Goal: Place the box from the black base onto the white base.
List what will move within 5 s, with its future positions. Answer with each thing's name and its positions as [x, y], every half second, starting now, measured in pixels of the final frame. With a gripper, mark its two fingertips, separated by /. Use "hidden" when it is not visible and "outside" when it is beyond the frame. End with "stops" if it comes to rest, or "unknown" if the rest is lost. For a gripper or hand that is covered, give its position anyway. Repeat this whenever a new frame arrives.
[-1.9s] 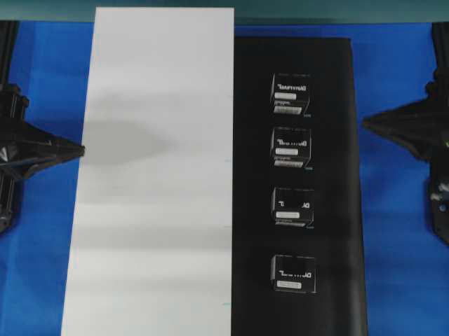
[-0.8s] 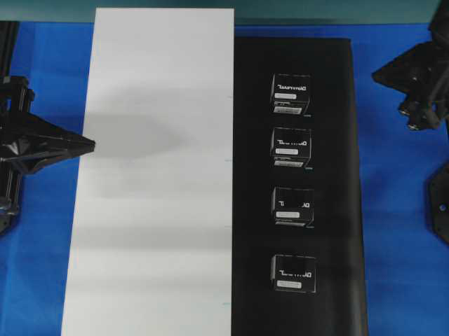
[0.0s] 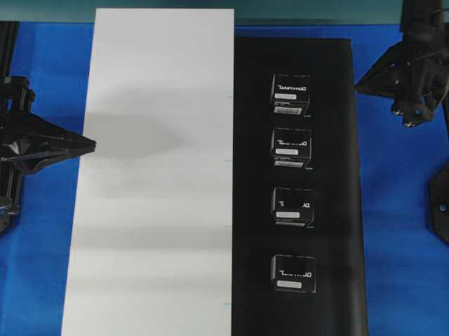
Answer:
black Dynamixel box: [290, 94] [290, 94] [290, 94] [290, 94] [290, 95] [290, 96] [290, 95] [289, 90] [287, 83] [264, 72] [237, 64]
robot's right gripper: [356, 93]/[357, 87] [337, 120]/[340, 77] [322, 117]/[324, 74] [308, 114]/[310, 71] [298, 124]/[298, 81] [287, 118]/[288, 76] [287, 113]/[289, 84] [289, 112]/[291, 87] [291, 103]/[291, 77] [267, 92]/[266, 65] [237, 81]/[236, 53]

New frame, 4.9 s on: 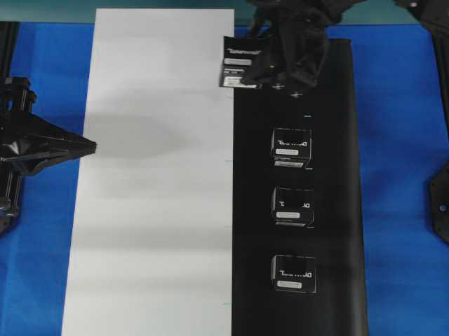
black Dynamixel box: [241, 62] [224, 70] [216, 73] [214, 73] stops
robot's left gripper: [79, 134]/[79, 134] [78, 137]/[78, 137] [78, 139]/[78, 139] [78, 140]/[78, 140] [79, 140]/[79, 140] [79, 141]/[79, 141] [79, 143]/[79, 143] [74, 142]/[74, 142] [76, 145]/[76, 145] [76, 149]/[76, 149] [76, 149]/[76, 149]
robot's right gripper: [243, 81]/[242, 52] [223, 88]/[223, 59] [216, 91]/[216, 63] [214, 89]/[214, 61] [214, 89]/[213, 62] [207, 97]/[208, 49] [208, 90]/[211, 41] [245, 81]/[250, 27] [287, 86]/[297, 32] [298, 94]/[310, 42] [299, 97]/[310, 46]

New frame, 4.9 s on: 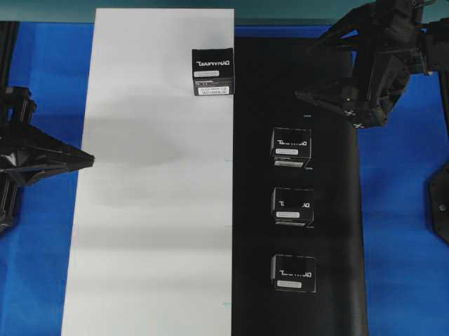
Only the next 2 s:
robot's right gripper: [299, 97]/[311, 45] [299, 97]/[310, 46] [298, 98]/[310, 46] [300, 102]/[311, 51] [308, 107]/[319, 56]

